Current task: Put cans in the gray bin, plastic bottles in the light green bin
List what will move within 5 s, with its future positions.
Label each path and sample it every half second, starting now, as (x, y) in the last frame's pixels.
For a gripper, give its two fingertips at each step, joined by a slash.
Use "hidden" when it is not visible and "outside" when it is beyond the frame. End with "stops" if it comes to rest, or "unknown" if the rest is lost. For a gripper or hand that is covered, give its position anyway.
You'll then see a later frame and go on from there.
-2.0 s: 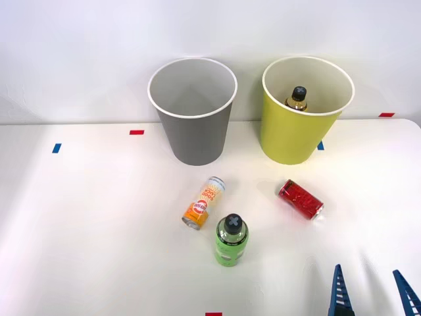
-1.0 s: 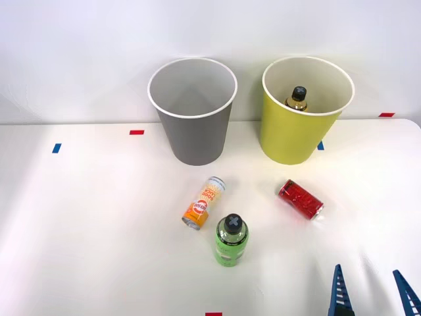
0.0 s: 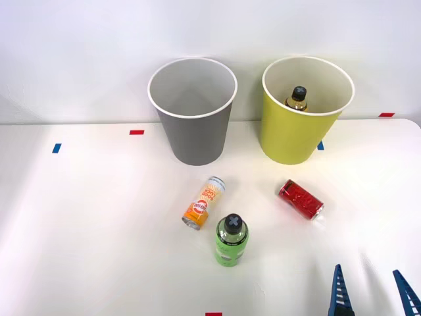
robot's right gripper: (341, 268)/(394, 273) (326, 265)/(377, 267) (321, 243)/(374, 235) (303, 205)/(349, 192) (302, 202)/(346, 189) (281, 193)/(323, 177) (275, 198)/(315, 183) (284, 194)/(322, 176) (284, 197)/(319, 177) (284, 203)/(318, 182) (281, 203)/(314, 183)

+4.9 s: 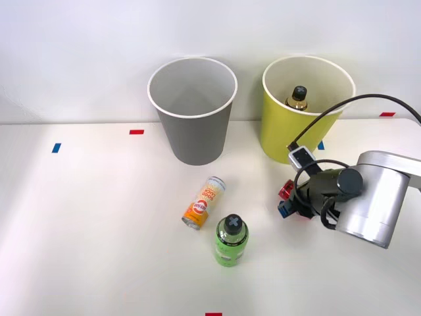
red soda can: (301, 199) (301, 199) (301, 199) (300, 199) (297, 195) (291, 189) (285, 160) (278, 120) (271, 79) (249, 62) (222, 53)
robot's right gripper: (283, 203)/(317, 183) (272, 199)/(304, 181) (275, 200)/(306, 180) (286, 193)/(298, 185) (291, 189)/(292, 189) (289, 187)/(290, 187) (263, 148)/(263, 147) (269, 95)/(270, 95) (266, 59)/(267, 59) (251, 10)/(252, 10) (209, 5)/(210, 5)

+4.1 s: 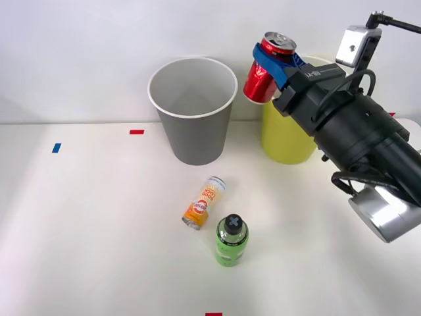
red soda can: (269, 68) (242, 59) (215, 50) (190, 43) (189, 60) hidden hidden hidden hidden hidden hidden
robot's right gripper: (264, 46)/(265, 46) (242, 3)/(243, 3) (196, 9)/(197, 9) (183, 21)/(183, 21) (173, 25)/(192, 22) (158, 25)/(202, 19) (174, 17)/(219, 8) (247, 40)/(289, 37) (296, 95)/(332, 93) (315, 126)/(352, 125) (331, 160)/(370, 160)

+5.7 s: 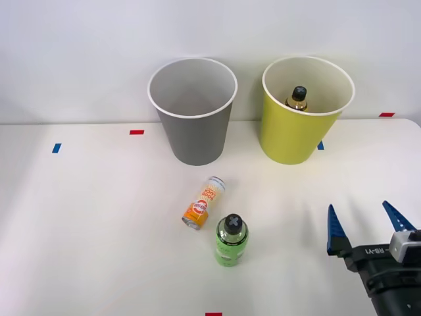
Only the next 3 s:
robot's right gripper: (334, 208)/(384, 204) (333, 228)/(386, 227) (320, 243)/(372, 239) (308, 257)/(358, 250) (296, 262)/(347, 255) (301, 266)/(353, 259) (301, 266)/(353, 259)

